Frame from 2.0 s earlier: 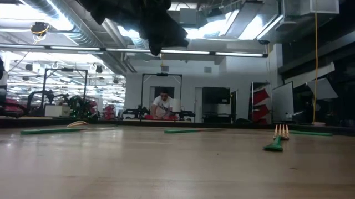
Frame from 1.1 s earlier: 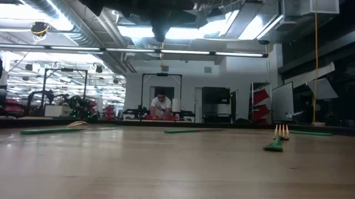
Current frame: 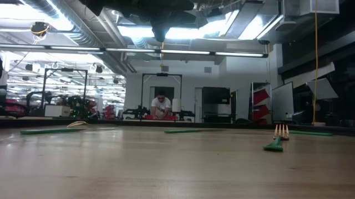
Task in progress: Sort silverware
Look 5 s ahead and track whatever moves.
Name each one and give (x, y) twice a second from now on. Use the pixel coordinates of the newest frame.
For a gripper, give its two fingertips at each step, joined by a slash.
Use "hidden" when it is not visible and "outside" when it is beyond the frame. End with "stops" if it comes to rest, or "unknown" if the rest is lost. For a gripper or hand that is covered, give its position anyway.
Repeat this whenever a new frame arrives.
green-handled copper fork: (82, 124) (82, 124) (82, 124) (82, 124) (82, 124) (82, 124) (82, 124) (82, 124) (82, 124) (101, 112) (153, 59)
robot's left gripper: (194, 19)/(193, 9) (194, 19)/(193, 9) (192, 30)/(192, 21) (168, 76)/(170, 71) (123, 97)/(127, 97) (98, 108)/(102, 110) (89, 118)/(93, 120) (87, 124)/(91, 126) (86, 128)/(86, 128) (109, 115)/(110, 115) (170, 56)/(170, 56)
robot's right gripper: outside outside outside outside (277, 27)/(277, 33) (266, 52)/(267, 57) (263, 64)/(264, 69) (261, 69)/(263, 73) stops

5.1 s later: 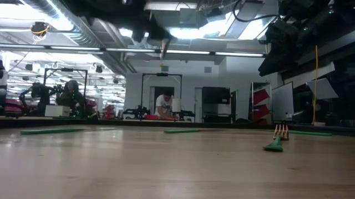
robot's left gripper: (179, 35)/(179, 35) outside outside outside outside outside outside outside outside outside (254, 31)/(251, 37)
robot's right gripper: (261, 69)/(263, 73) (262, 64)/(263, 69) (260, 57)/(260, 63) (259, 58)/(259, 63) (259, 57)/(259, 63) (259, 57)/(259, 63) (259, 57)/(259, 63) (258, 61)/(259, 65) (258, 61)/(259, 65) (257, 62)/(259, 67) (264, 84)/(268, 86)

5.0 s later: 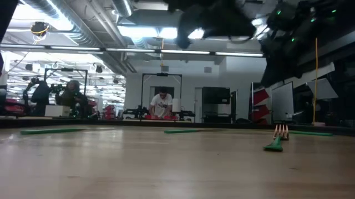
green-handled copper knife: (292, 132) (292, 132) (292, 132) (292, 132) (291, 132) (286, 130) (271, 122) (255, 113) stops
robot's left gripper: (254, 31)/(251, 37) (198, 91)/(197, 92) (197, 93)/(197, 93) (197, 93)/(197, 93) (195, 94)/(195, 94) (193, 95)/(192, 95) (189, 97)/(188, 97) (183, 100)/(183, 99) (216, 87)/(219, 84) (222, 90)/(226, 85) (228, 77)/(232, 72)
robot's right gripper: (264, 84)/(268, 86) (275, 114)/(280, 115) (289, 133)/(293, 133) (290, 134)/(291, 133) (288, 134)/(290, 134) (279, 129)/(281, 130) (264, 118)/(266, 120) (251, 106)/(252, 108) stops

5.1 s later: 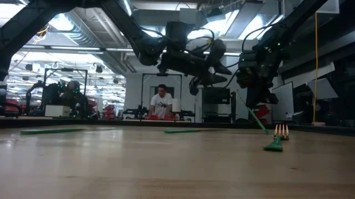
green-handled copper knife: (252, 113) (252, 113) (252, 113) (251, 112) (251, 111) (255, 99) (264, 74) (300, 37) (325, 12) hidden hidden
robot's left gripper: (228, 79)/(232, 74) (237, 94)/(241, 89) (238, 94)/(243, 89) (240, 92)/(240, 91) (241, 91)/(242, 91) (245, 88)/(245, 88) (258, 59)/(258, 59) outside outside outside outside
robot's right gripper: (249, 105)/(250, 107) (248, 104)/(250, 106) (248, 104)/(250, 106) (249, 105)/(251, 107) (249, 104)/(250, 106) (254, 95)/(256, 99) (278, 66)/(279, 69) (291, 39)/(292, 43) (293, 36)/(294, 40) stops

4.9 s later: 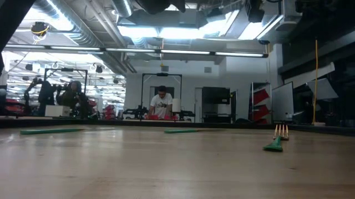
green-handled copper knife: (194, 131) (194, 131) (194, 131) (194, 131) (194, 131) (194, 131) (193, 131) (197, 131) (202, 131) (205, 131) (205, 131)
robot's left gripper: outside outside outside (204, 87)/(209, 84) (186, 121)/(191, 121) (194, 123)/(198, 124) (192, 134)/(195, 135) (193, 136)/(194, 136) (204, 131)/(205, 131) (206, 130)/(207, 130) (204, 131)/(206, 133)
robot's right gripper: (293, 36)/(294, 40) (293, 36)/(294, 40) (293, 36)/(293, 40) (270, 60)/(270, 63) (253, 71)/(254, 74) (234, 71)/(234, 74) (227, 82)/(226, 83) (227, 85)/(227, 87) (232, 85)/(232, 87) (235, 85)/(235, 87) (235, 85)/(235, 87)

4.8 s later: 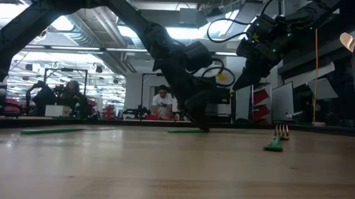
robot's left gripper: (205, 131)/(207, 132) (204, 133)/(205, 133) (203, 133)/(206, 134) (205, 133)/(206, 133) (207, 132)/(208, 133) (210, 127)/(213, 128) (200, 132)/(202, 133) (196, 133)/(196, 133) (200, 127)/(201, 128) (206, 123)/(208, 124) (205, 132)/(207, 133)

